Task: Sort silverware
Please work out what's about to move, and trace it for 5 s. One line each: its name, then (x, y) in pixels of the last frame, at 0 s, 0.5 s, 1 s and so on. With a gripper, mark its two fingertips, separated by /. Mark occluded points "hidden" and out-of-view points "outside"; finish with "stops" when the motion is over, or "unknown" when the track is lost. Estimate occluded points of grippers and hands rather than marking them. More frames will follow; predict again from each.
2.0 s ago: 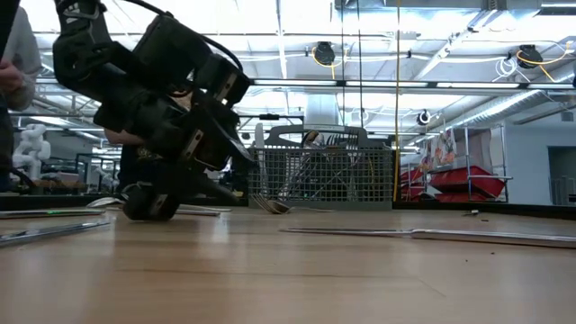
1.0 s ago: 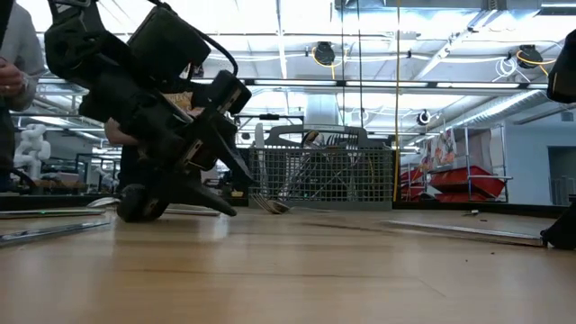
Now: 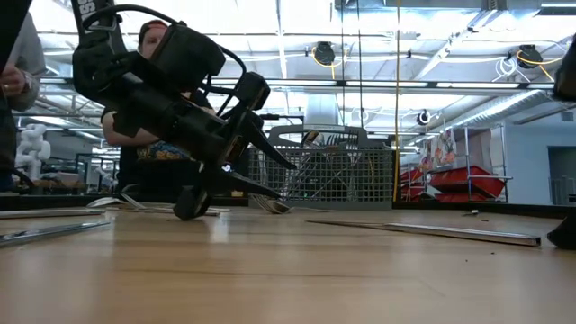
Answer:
robot's left gripper: (271, 214)/(286, 189) (278, 203)/(292, 177) (278, 203)/(292, 177) (279, 203)/(292, 177) (279, 203)/(292, 177) (275, 210)/(289, 186) stops
robot's right gripper: outside (514, 157)/(514, 157) (518, 194)/(518, 194) (518, 203)/(518, 203) (509, 219)/(509, 219) (527, 235)/(527, 235) (512, 227)/(512, 227) (488, 178)/(488, 178) (522, 196)/(522, 197) (527, 210)/(527, 210) (515, 204)/(515, 204)

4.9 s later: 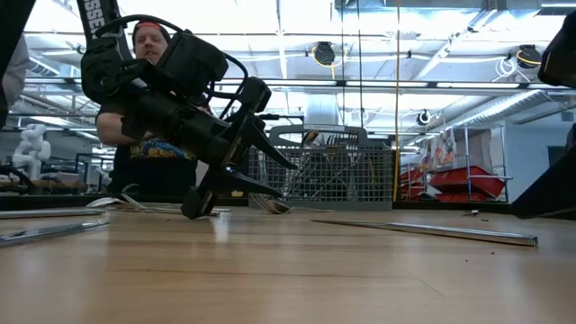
robot's left gripper: (273, 211)/(288, 187) (273, 211)/(288, 187) (273, 211)/(288, 187) (274, 211)/(288, 187) (274, 211)/(288, 187) (276, 216)/(291, 193) (274, 228)/(289, 204) (273, 228)/(288, 205) (272, 231)/(288, 207) (215, 229)/(231, 218) (269, 228)/(283, 214)
robot's right gripper: (514, 202)/(514, 202) (519, 208)/(519, 208) (518, 208)/(518, 208) (516, 211)/(516, 211) (524, 225)/(524, 225) (536, 241)/(536, 241) (540, 247)/(540, 247) (540, 247)/(540, 247) (547, 253)/(547, 253) (549, 254)/(549, 254) (550, 259)/(550, 259)

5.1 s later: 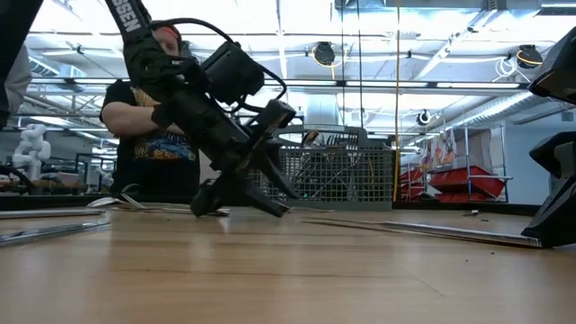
silver table knife: (423, 229) (423, 229) (423, 229) (421, 229) (405, 229) (394, 229) (387, 229) (386, 229) (386, 229) (383, 228) (380, 228)
robot's left gripper: (276, 227)/(290, 212) (269, 239)/(286, 223) (271, 240)/(289, 225) (273, 241)/(290, 225) (273, 241)/(290, 225) (272, 242)/(289, 226) (263, 247)/(280, 233) (252, 248)/(268, 234) (248, 256)/(266, 242) (252, 226)/(269, 210) (264, 161)/(278, 140)
robot's right gripper: (550, 260)/(550, 260) (548, 260)/(548, 260) (547, 264)/(547, 264) (539, 265)/(539, 265) (524, 268)/(524, 268) (500, 266)/(500, 266) (498, 267)/(498, 267) (499, 267)/(499, 267) (496, 267)/(496, 267) (511, 270)/(511, 270) (485, 234)/(485, 234)

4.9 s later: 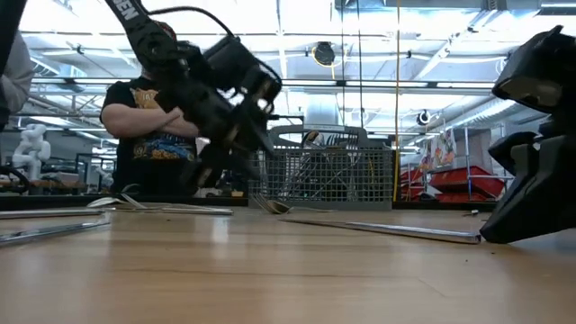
silver table knife: (380, 228) (380, 228) (380, 228) (380, 228) (380, 228) (387, 227) (409, 226) (415, 227) (414, 227) (410, 226) (395, 225)
robot's left gripper: (261, 179)/(275, 159) (270, 96)/(279, 72) (264, 84)/(271, 59) (262, 90)/(269, 66) (262, 91)/(269, 67) (257, 105)/(266, 83) (226, 185)/(238, 170) (254, 211)/(268, 193) (270, 229)/(287, 209) (259, 242)/(277, 224) (255, 245)/(274, 227)
robot's right gripper: (492, 241)/(492, 241) (377, 99)/(377, 99) (430, 167)/(430, 167) (460, 190)/(460, 190) (450, 208)/(450, 208) (476, 227)/(476, 227) (513, 247)/(513, 247) (533, 259)/(533, 259) (533, 259)/(533, 259) (530, 259)/(530, 259) (511, 256)/(511, 256)

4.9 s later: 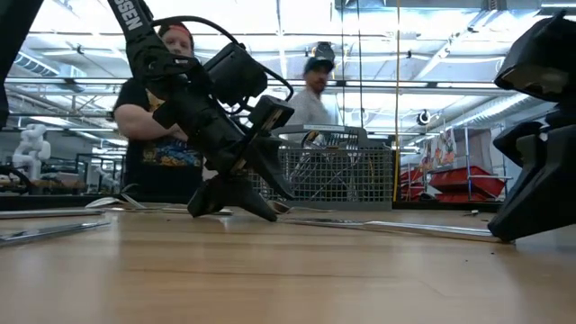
silver table knife: (396, 225) (393, 225) (390, 225) (391, 222) (396, 218) (408, 221) (419, 225) stops
robot's left gripper: (258, 243)/(277, 225) (257, 248)/(276, 230) (258, 248)/(277, 230) (268, 243)/(280, 232) (286, 228)/(287, 228) (286, 224)/(286, 223) (283, 227)/(283, 227) (282, 227)/(283, 227) (282, 227)/(283, 226) (282, 227)/(283, 226) (264, 240)/(274, 229)
robot's right gripper: (512, 256)/(512, 256) (510, 256)/(510, 256) (499, 254)/(499, 254) (497, 254)/(497, 254) (494, 252)/(494, 252) (434, 137)/(433, 137) (510, 189)/(509, 189) (527, 191)/(527, 191) (521, 205)/(521, 205) (521, 215)/(521, 215) (520, 223)/(520, 223)

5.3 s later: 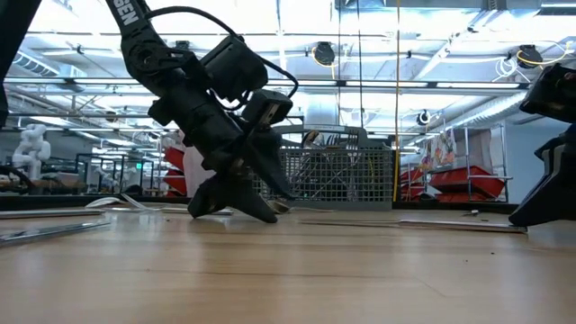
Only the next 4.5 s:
silver table knife: (414, 223) (407, 223) (399, 223) (389, 221) (387, 216) stops
robot's left gripper: (261, 244)/(280, 224) (265, 247)/(288, 226) (269, 250)/(293, 228) (267, 252)/(291, 230) (264, 253)/(288, 234) (266, 250)/(290, 231) (273, 246)/(296, 228) (276, 248)/(301, 224) (281, 243)/(304, 222) (284, 239)/(301, 223)
robot's right gripper: (518, 224)/(518, 224) (507, 223)/(507, 223) (501, 221)/(501, 221) (484, 220)/(484, 220) (488, 231)/(488, 231) stops

